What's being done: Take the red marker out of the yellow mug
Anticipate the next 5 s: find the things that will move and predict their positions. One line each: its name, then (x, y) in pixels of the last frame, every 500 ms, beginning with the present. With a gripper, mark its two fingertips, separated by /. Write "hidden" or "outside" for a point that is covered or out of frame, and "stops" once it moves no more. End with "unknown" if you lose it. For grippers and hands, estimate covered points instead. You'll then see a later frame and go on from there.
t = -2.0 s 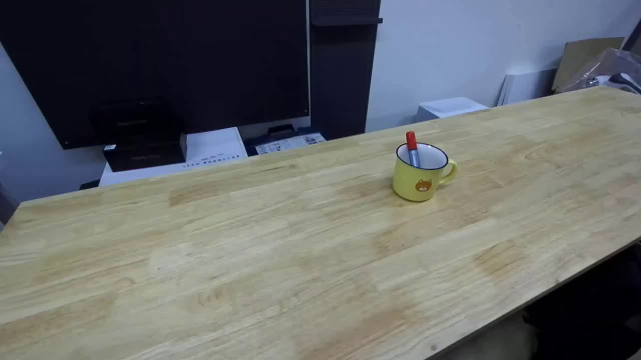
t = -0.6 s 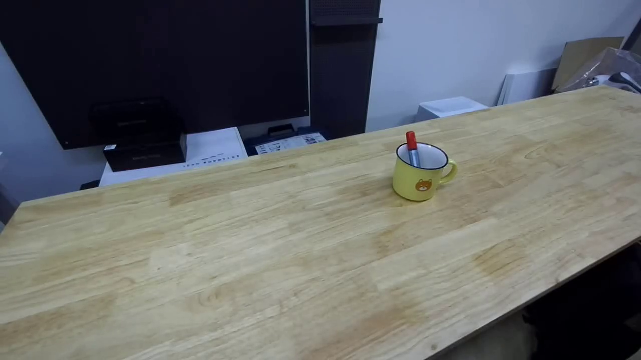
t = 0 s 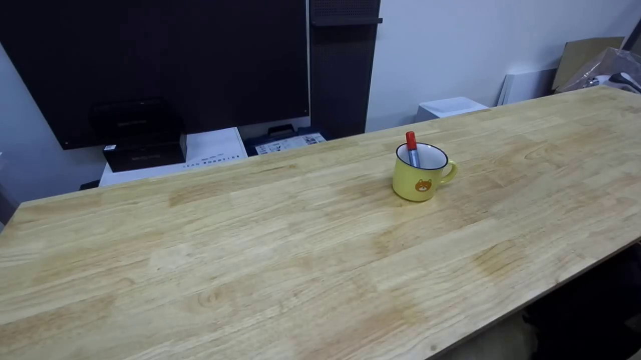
gripper: outside outside outside/(600, 31) (551, 68)/(506, 71) (541, 72)/(497, 77) (487, 91)/(451, 101) (436, 108)/(403, 118) (431, 112)/(399, 123) (417, 121)/(384, 133) (416, 136)/(381, 146) (427, 139)/(390, 147)

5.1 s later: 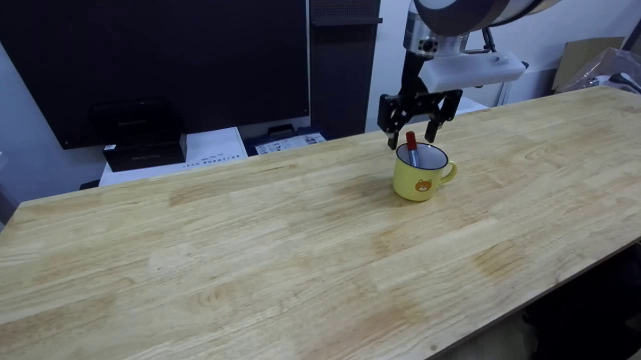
red-capped marker: (416, 161) (416, 161) (416, 161) (416, 161) (416, 161) (421, 161) (423, 157) (421, 146) (418, 131) (415, 119) (411, 141)
gripper: (427, 140)/(392, 147) (439, 142)/(424, 144) (443, 136)/(419, 141) (445, 121)/(407, 131) (439, 128)/(404, 138) (430, 139)/(410, 146) (419, 142)/(412, 144) (415, 132)/(407, 135) (412, 93)/(405, 96) (404, 81)/(396, 82) (406, 122)/(399, 123)

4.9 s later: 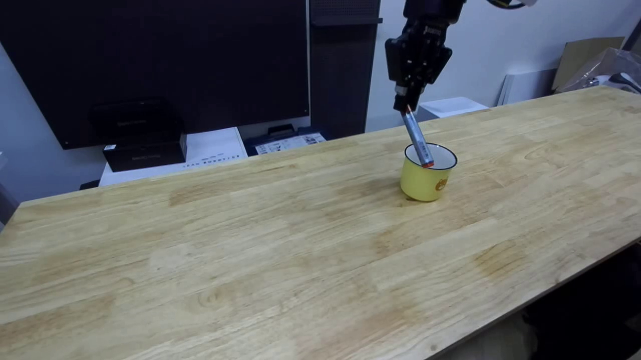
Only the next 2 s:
red-capped marker: (415, 132) (402, 166) (392, 180) (391, 188) (384, 198)
gripper: (408, 110)/(400, 110) (393, 146)/(387, 147) (381, 161)/(375, 164) (379, 170)/(374, 173) (381, 173)/(374, 176)

